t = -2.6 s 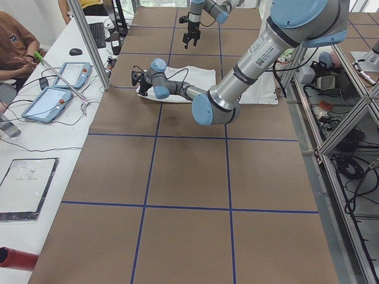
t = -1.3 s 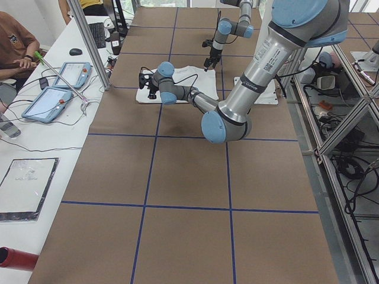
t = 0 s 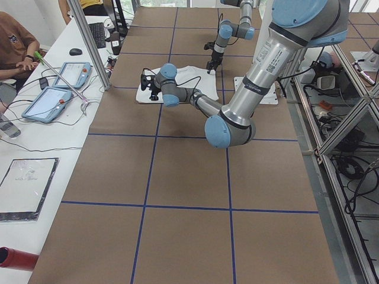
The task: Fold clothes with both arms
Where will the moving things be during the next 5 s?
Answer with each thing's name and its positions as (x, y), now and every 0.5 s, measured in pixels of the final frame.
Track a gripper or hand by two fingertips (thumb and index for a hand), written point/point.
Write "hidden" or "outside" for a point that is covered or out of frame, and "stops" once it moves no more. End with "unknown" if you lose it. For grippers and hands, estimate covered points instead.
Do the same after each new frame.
white shirt: (178, 85) (178, 85) (178, 85) (178, 85) (179, 84) (179, 84) (180, 84) (181, 84) (182, 84) (186, 84) (190, 83)
robot's left gripper: (151, 98)/(150, 90) (151, 99)/(151, 91) (151, 99)/(151, 91) (155, 97)/(154, 89) (185, 95)/(182, 87) (208, 99)/(204, 92) (216, 103)/(211, 96) (220, 103)/(216, 97) (220, 101)/(218, 99) (222, 93)/(221, 93) (229, 84)/(229, 84)
robot's right gripper: (208, 73)/(214, 70) (209, 74)/(214, 71) (211, 73)/(212, 72) (212, 70)/(213, 70) (214, 69)/(215, 68) (215, 68)/(216, 68) (217, 69)/(218, 68) (218, 69)/(218, 69) (218, 69)/(219, 69) (218, 69)/(219, 68) (225, 66)/(225, 66)

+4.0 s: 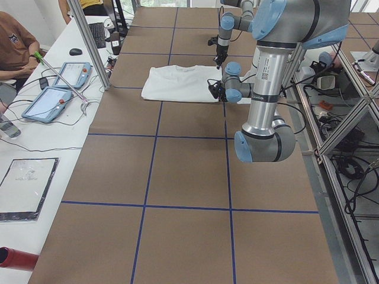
white shirt: (182, 84) (186, 84) (190, 83) (188, 83) (185, 82) (182, 83) (179, 84) stops
robot's left gripper: (220, 101)/(218, 99) (222, 93)/(221, 93) (229, 84)/(229, 84) (226, 76)/(226, 76) (205, 74)/(205, 74) (182, 81)/(182, 81) (167, 89)/(167, 89) (152, 97)/(149, 87) (152, 103)/(153, 90) (155, 122)/(162, 109) (157, 152)/(166, 138)
robot's right gripper: (218, 69)/(219, 69) (218, 69)/(219, 68) (225, 66)/(225, 66) (220, 58)/(220, 58) (202, 52)/(202, 52) (184, 57)/(184, 56) (170, 63)/(170, 63) (156, 59)/(162, 56) (156, 47)/(161, 41) (166, 27)/(167, 21) (178, 14)/(178, 9)

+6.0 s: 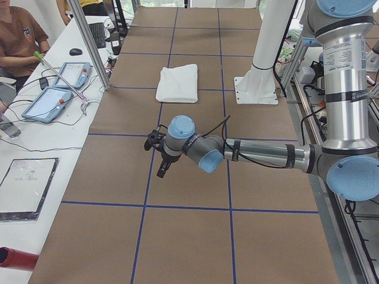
human hand on the left: (40, 55)/(44, 57) (38, 60)/(42, 62) (37, 60)/(41, 62) (36, 57)/(40, 59) (36, 59)/(40, 62) stops
human hand on the right: (40, 54)/(37, 57) (39, 55)/(36, 58) (37, 54)/(33, 58) (33, 53)/(28, 56) (29, 46)/(24, 49) (25, 38)/(21, 40) (17, 15)/(14, 12) (18, 7)/(14, 2) (23, 4)/(18, 0) stops
robot's left gripper: (161, 174)/(170, 158) (160, 178)/(169, 162) (162, 184)/(170, 167) (159, 185)/(167, 166) (165, 191)/(171, 171) (162, 190)/(169, 170) (162, 189)/(169, 169) (160, 186)/(167, 166) (158, 182)/(165, 162) stops

